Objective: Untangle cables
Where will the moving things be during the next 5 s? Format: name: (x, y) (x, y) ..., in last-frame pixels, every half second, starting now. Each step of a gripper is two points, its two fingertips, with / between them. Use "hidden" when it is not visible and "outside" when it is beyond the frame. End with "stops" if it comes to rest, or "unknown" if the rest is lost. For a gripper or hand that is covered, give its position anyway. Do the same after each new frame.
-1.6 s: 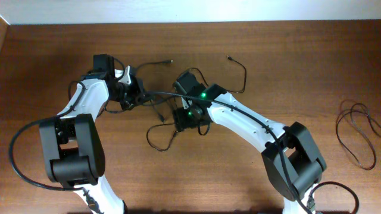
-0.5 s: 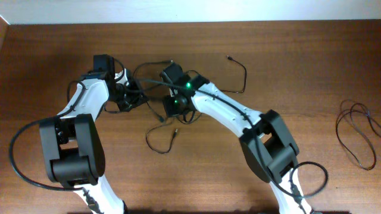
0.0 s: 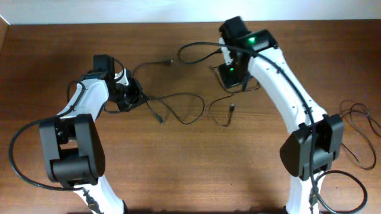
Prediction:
thin black cable: (234, 93) (234, 91) (235, 89) (277, 75) (316, 81) (326, 106) stops
thicker black USB cable: (166, 95) (166, 95) (166, 95) (166, 95) (166, 95) (166, 95) (166, 95) (166, 95) (166, 96) (166, 96) (175, 102)
robot's left gripper: (148, 100)/(148, 99) (148, 100)/(149, 99) (148, 100)/(149, 99) (148, 100)/(149, 99) (148, 100)/(149, 99) (148, 100)/(151, 98) (138, 107)/(156, 91) (135, 110)/(152, 92) stops
robot's right gripper: (232, 81)/(232, 81) (243, 75)/(243, 75) (240, 81)/(255, 76) (242, 75)/(242, 75) (331, 83)/(331, 83) (310, 102)/(332, 113) (211, 96)/(236, 96) (167, 101)/(185, 87) (163, 111)/(180, 95) (172, 103)/(177, 98) (196, 112)/(196, 112)

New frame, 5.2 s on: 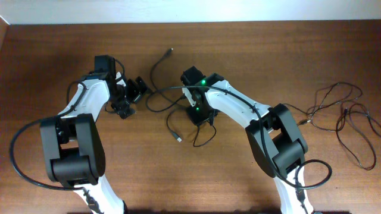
thicker black USB cable: (182, 105) (177, 106) (176, 106) (176, 107) (180, 108) (182, 108) (180, 109) (179, 114) (184, 122) (184, 127) (182, 135)
robot's right gripper: (195, 123)/(204, 118) (177, 118)/(190, 108) (175, 121)/(188, 111) (192, 120)/(194, 118) (206, 124)/(206, 124) (187, 114)/(201, 104) (184, 116)/(191, 108) (184, 117)/(184, 117) (186, 126)/(186, 126) (178, 126)/(180, 125) (161, 151)/(174, 140)

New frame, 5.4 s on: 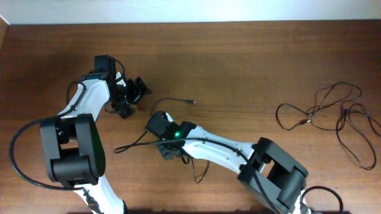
thicker black USB cable: (180, 141) (180, 143) (237, 101) (246, 98) (255, 96) (264, 93) stops
robot's left gripper: (136, 110)/(152, 93) (136, 110)/(152, 93) (136, 110)/(152, 93) (136, 110)/(152, 93) (136, 110)/(151, 93) (135, 102)/(155, 89) (121, 98)/(144, 88) (111, 106)/(138, 95) (123, 125)/(148, 119) (129, 134)/(155, 135) (122, 131)/(151, 136)
robot's right gripper: (164, 148)/(176, 141) (171, 147)/(171, 147) (224, 79)/(224, 79) (260, 83)/(263, 83) (251, 83)/(279, 85) stops

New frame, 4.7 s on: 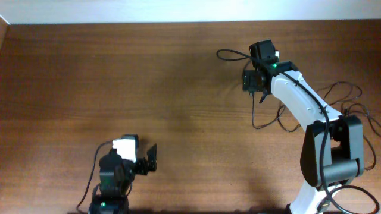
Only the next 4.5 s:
robot's left gripper: (129, 144)/(155, 146) (117, 128)/(148, 134) stops
robot's right gripper: (252, 83)/(279, 84) (252, 83)/(279, 85) (252, 83)/(279, 85) (272, 52)/(306, 59) (363, 109)/outside (336, 146)/(373, 155) (304, 119)/(336, 123) (281, 128)/(314, 129) stops

